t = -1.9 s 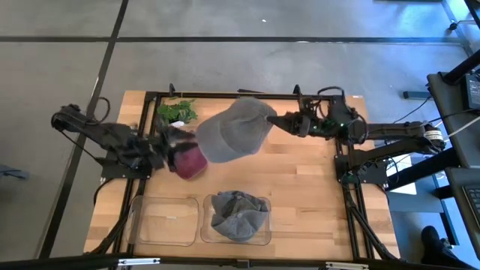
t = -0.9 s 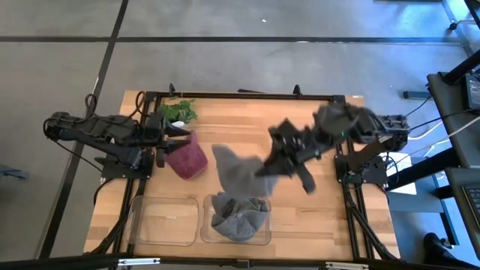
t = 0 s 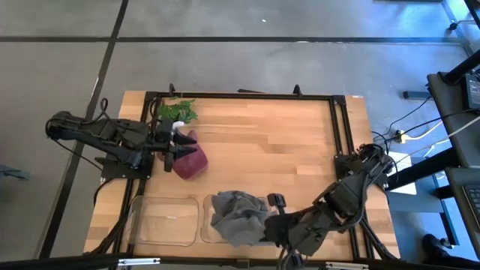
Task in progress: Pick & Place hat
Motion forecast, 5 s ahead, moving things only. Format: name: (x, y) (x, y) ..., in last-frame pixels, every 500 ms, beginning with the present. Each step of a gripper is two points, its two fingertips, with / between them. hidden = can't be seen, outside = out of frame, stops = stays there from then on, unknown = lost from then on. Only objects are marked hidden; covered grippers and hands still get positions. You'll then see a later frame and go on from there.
gray baseball cap: (246, 228) (245, 228) (246, 228) (247, 225) (246, 220) (247, 218) stops
robot's left gripper: (197, 143)/(197, 149) (199, 146)/(200, 153) (198, 146)/(199, 153) (196, 147)/(197, 154) (194, 147)/(196, 154) (185, 148)/(188, 154) (171, 144)/(177, 148) (167, 151)/(174, 155) (172, 154)/(179, 158) (171, 158)/(176, 162) (178, 158)/(178, 158)
robot's right gripper: (261, 241)/(260, 240) (255, 232)/(255, 231) (246, 228)/(246, 227) (248, 224)/(247, 216) (249, 210)/(250, 197) (253, 209)/(253, 195) (257, 195)/(257, 181) (255, 183)/(255, 169) (240, 190)/(240, 177) (245, 180)/(245, 168) (244, 179)/(244, 168)

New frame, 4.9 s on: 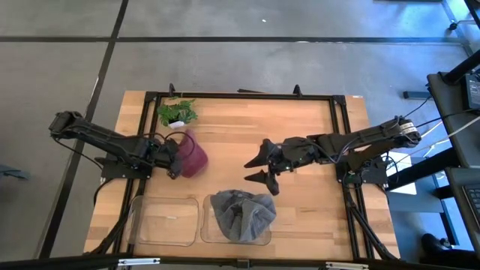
maroon baseball cap: (186, 155) (204, 130) (217, 133) (223, 134) (223, 133) (223, 132) (224, 128) (233, 130) (239, 146) (236, 148) (232, 148)
robot's left gripper: (176, 160)/(176, 161) (197, 136)/(197, 136) (214, 143)/(214, 143) (210, 139)/(210, 139) (208, 138)/(208, 138) (208, 138)/(208, 138) (209, 143)/(209, 143) (200, 142)/(200, 143) (198, 146)/(198, 146) (207, 158)/(206, 163) (203, 153)/(199, 162)
robot's right gripper: (245, 179)/(245, 168) (236, 164)/(240, 159) (234, 153)/(238, 149) (236, 160)/(240, 156) (233, 159)/(236, 155) (232, 160)/(235, 154) (233, 150)/(234, 148) (241, 148)/(241, 147) (262, 167)/(262, 167) (256, 170)/(256, 169) (258, 166)/(258, 165)

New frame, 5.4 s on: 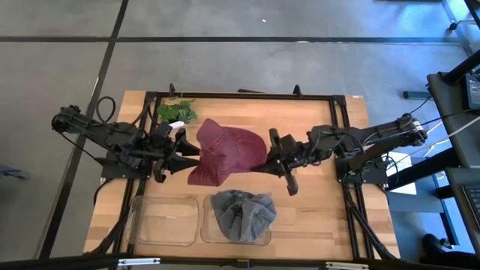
maroon baseball cap: (227, 151) (222, 151) (218, 150) (204, 169) (189, 188) (177, 203) (176, 207) (174, 211) stops
robot's left gripper: (203, 153)/(198, 161) (203, 151)/(199, 160) (202, 149)/(199, 155) (199, 151)/(199, 152) (196, 171)/(195, 172) (174, 200)/(174, 201) (157, 223)/(157, 224) (162, 217)/(162, 218) (165, 208)/(166, 213) (179, 181)/(180, 190) (182, 149)/(181, 157)
robot's right gripper: (251, 169)/(250, 168) (243, 168)/(243, 167) (242, 168)/(242, 167) (243, 171)/(242, 165) (261, 160)/(263, 148) (276, 158)/(280, 148) (276, 158)/(280, 148) (276, 158)/(280, 148) (276, 158)/(280, 148) (278, 158)/(282, 148) (277, 164)/(278, 154)

